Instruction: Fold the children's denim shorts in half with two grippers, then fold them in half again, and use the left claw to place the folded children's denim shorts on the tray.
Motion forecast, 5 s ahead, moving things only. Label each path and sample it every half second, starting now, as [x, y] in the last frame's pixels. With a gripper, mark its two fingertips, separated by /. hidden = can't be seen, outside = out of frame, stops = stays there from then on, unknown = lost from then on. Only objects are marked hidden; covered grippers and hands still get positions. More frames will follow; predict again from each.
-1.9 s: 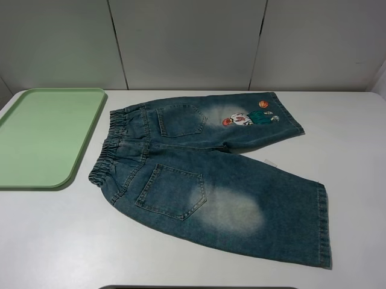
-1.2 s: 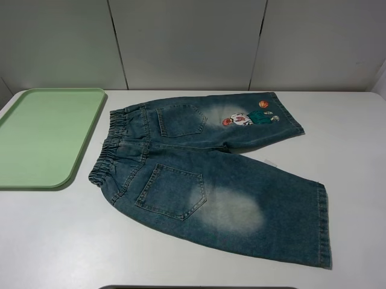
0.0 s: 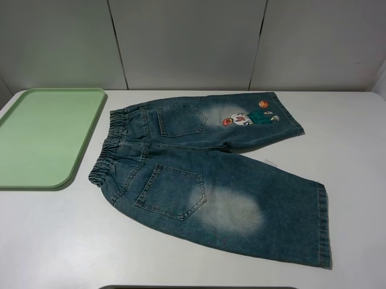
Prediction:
left gripper: outside outside [97, 223]/[110, 167] [104, 212]/[115, 162] [108, 208]/[119, 162] [109, 210]/[121, 165] [111, 212]/[124, 168] [112, 213]/[125, 170] [112, 213]/[125, 172] [119, 196]/[122, 186] [120, 192]/[122, 186]
right gripper: outside outside [264, 222]/[275, 167] [279, 252]/[289, 195] [283, 266]/[294, 208] [279, 267]/[290, 209] [275, 268]/[287, 211] [273, 271]/[282, 214] [271, 273]/[278, 218] [266, 250]/[269, 240] [266, 246]/[268, 240]

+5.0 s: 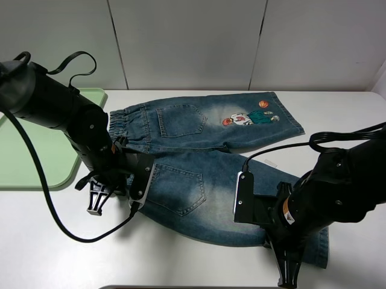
children's denim shorts: [212, 175] [212, 173] [203, 163] [189, 154] [185, 141] [180, 134] [176, 137] [183, 134] [183, 133] [183, 138] [182, 138]
left gripper: [120, 192]/[122, 186] [119, 192]/[121, 186] [101, 180]/[103, 174] [73, 183]/[76, 177] [69, 173]/[71, 167] [78, 147]/[79, 141] [88, 143]/[89, 137] [101, 138]/[102, 132] [99, 133]/[100, 123] [96, 143]/[94, 118] [95, 146]/[90, 116]
right gripper: [266, 246]/[268, 240] [269, 242]/[271, 236] [262, 215]/[264, 209] [246, 167]/[250, 163] [240, 108]/[244, 104] [246, 85]/[250, 82] [234, 96]/[239, 93] [242, 91]/[247, 88] [245, 88]/[252, 82] [254, 95]/[268, 79] [253, 95]/[272, 73]

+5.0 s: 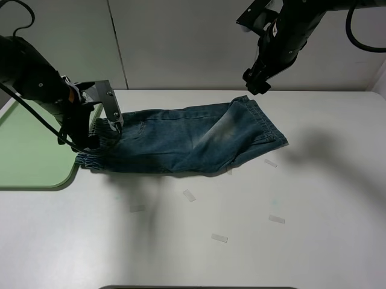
left gripper: [95, 146]/[90, 116] [63, 126]/[63, 102] [18, 96]/[17, 76] outside outside outside outside outside outside outside outside
right gripper: [253, 95]/[272, 73] [248, 103]/[277, 78] [247, 113]/[280, 91] [246, 116]/[281, 95] [243, 116]/[278, 97] [242, 116]/[277, 97] [239, 124]/[274, 106] [235, 134]/[269, 116] [241, 121]/[273, 108] [248, 125]/[277, 113] [247, 130]/[273, 120]

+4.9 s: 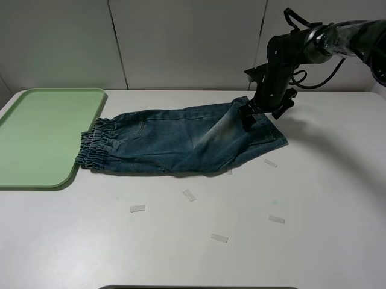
children's denim shorts: [182, 138] [182, 138] [188, 137] [222, 128] [261, 116] [292, 107] [290, 109] [268, 118] [256, 125] [249, 130] [247, 131]
right gripper: [247, 131]/[276, 119] [248, 129]/[266, 123] [256, 125]/[262, 122] [284, 103]/[290, 100] [316, 77]/[322, 75] [341, 60]/[347, 58] [321, 60]/[327, 58] [272, 75]/[278, 73] [245, 93]/[251, 91] [221, 109]/[252, 98] [218, 92]/[262, 77]

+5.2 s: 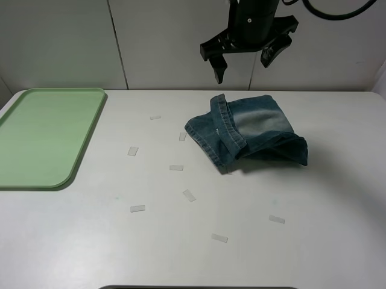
right gripper: [220, 83]/[265, 67] [220, 53]/[269, 37] [261, 102]/[308, 77] [266, 129]/[303, 112] [252, 137]/[287, 122] [218, 131]/[251, 111] [206, 135]/[238, 111] [227, 124]/[265, 96] [279, 134]/[326, 98] [346, 163]/[374, 124] outside

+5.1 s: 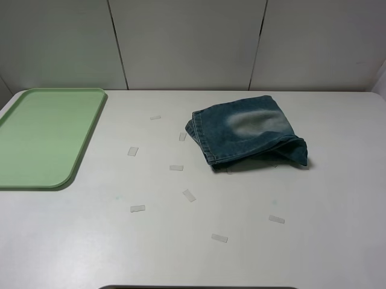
children's denim shorts: [246, 132] [246, 132] [246, 132] [246, 132] [246, 132] [246, 132] [246, 132] [246, 132] [246, 132] [248, 132] [254, 131]
left gripper: outside outside outside outside outside outside [62, 98]/[111, 93] [120, 118]/[167, 117] [167, 136]/[211, 135] [192, 145]/[235, 141] [209, 146]/[250, 141]

